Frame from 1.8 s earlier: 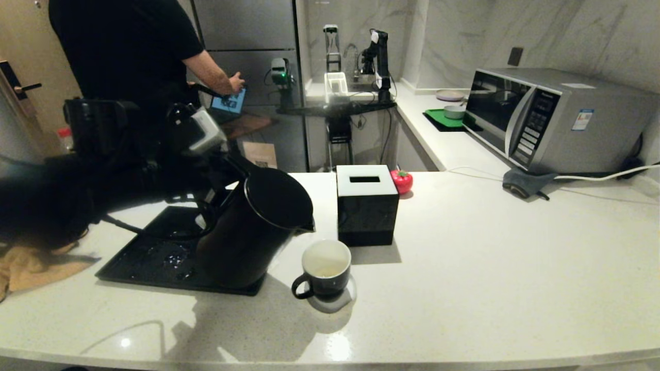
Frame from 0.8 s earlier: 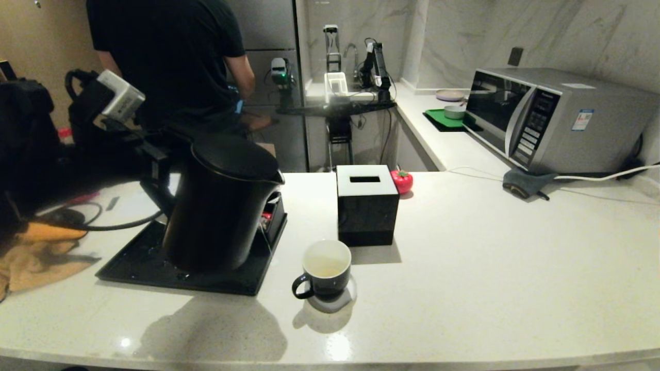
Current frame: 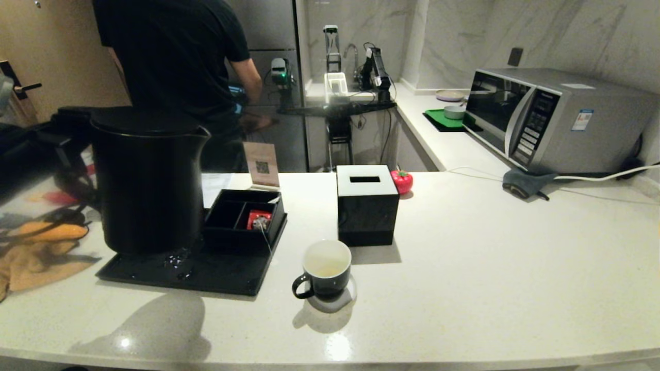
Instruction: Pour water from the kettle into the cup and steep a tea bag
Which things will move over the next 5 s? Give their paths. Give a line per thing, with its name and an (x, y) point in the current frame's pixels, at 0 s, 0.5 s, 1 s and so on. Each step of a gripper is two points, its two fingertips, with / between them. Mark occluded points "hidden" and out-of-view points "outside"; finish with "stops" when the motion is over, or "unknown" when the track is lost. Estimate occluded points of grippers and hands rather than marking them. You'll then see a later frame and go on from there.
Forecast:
black kettle: (146, 179) (143, 186) (139, 193) (135, 199) (140, 204) (144, 210) (151, 213) (157, 213) (160, 212) stops
robot's left gripper: (78, 110)/(98, 113) (38, 118)/(59, 119) (50, 137)/(69, 138) (66, 154)/(83, 154) (79, 175)/(95, 174) (84, 173)/(99, 172) (92, 174)/(106, 173) (103, 178)/(117, 177) (106, 183)/(119, 182) (107, 186)/(120, 185) (103, 189)/(129, 186)

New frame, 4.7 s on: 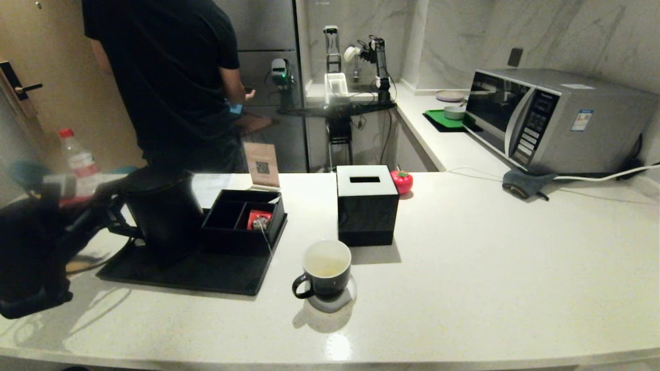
robot's left gripper: (108, 188)/(123, 187) (100, 189)/(132, 186) (94, 192)/(133, 188) (81, 196)/(123, 191) (62, 206)/(110, 199) (63, 215)/(86, 211) (95, 216)/(96, 216) (106, 225)/(107, 225) (110, 244)/(111, 244) (145, 250)/(146, 250) (190, 236)/(191, 236)

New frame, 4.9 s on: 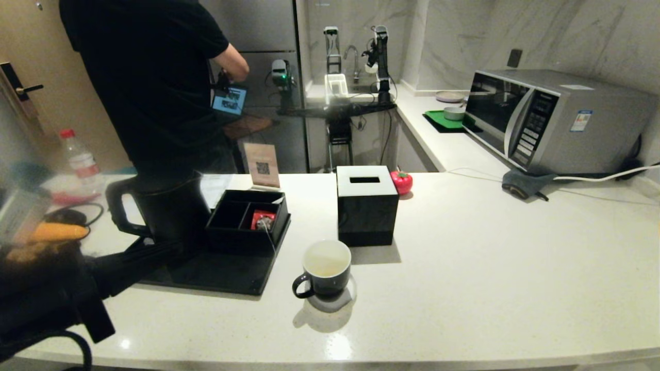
robot's left gripper: (179, 239)/(180, 240) (230, 209)/(231, 210) (268, 202)/(269, 203) (256, 217)/(257, 217) (249, 214)/(257, 215) (238, 214)/(264, 219) (235, 213)/(268, 221) (242, 207)/(276, 216) (245, 211)/(280, 221) stops

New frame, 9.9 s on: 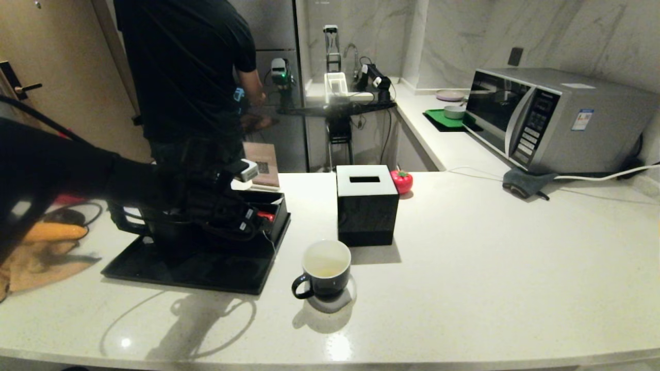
robot's left gripper: (237, 207)/(270, 222) (230, 200)/(262, 218) (231, 201)/(262, 221) (236, 207)/(266, 227) (236, 207)/(266, 227) (244, 211)/(254, 218) (247, 211)/(247, 212) (245, 206)/(245, 207) (239, 209)/(240, 209) (246, 209)/(247, 210) (249, 207)/(250, 207)

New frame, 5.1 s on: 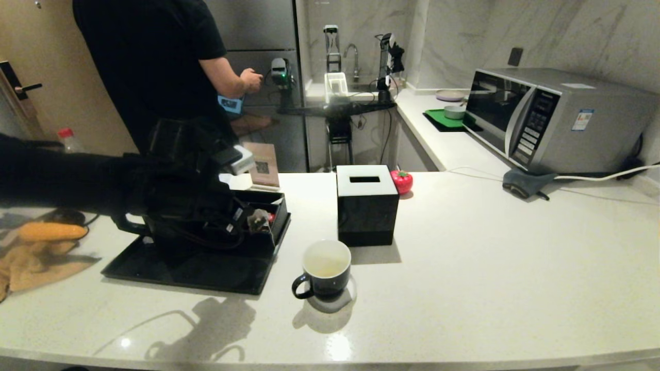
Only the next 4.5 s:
tea bag with string: (259, 221) (267, 224) (265, 210) (262, 195) (255, 187) (246, 187) (243, 185) (242, 184) (243, 182) (244, 178)
robot's left gripper: (250, 207)/(251, 208) (261, 207)/(262, 207) (259, 196)/(260, 197) (252, 178)/(253, 178) (242, 173)/(243, 174) (232, 170)/(233, 171) (229, 168)/(230, 169) stops
robot's right gripper: outside outside outside outside outside outside outside outside outside (553, 166)/(554, 165)

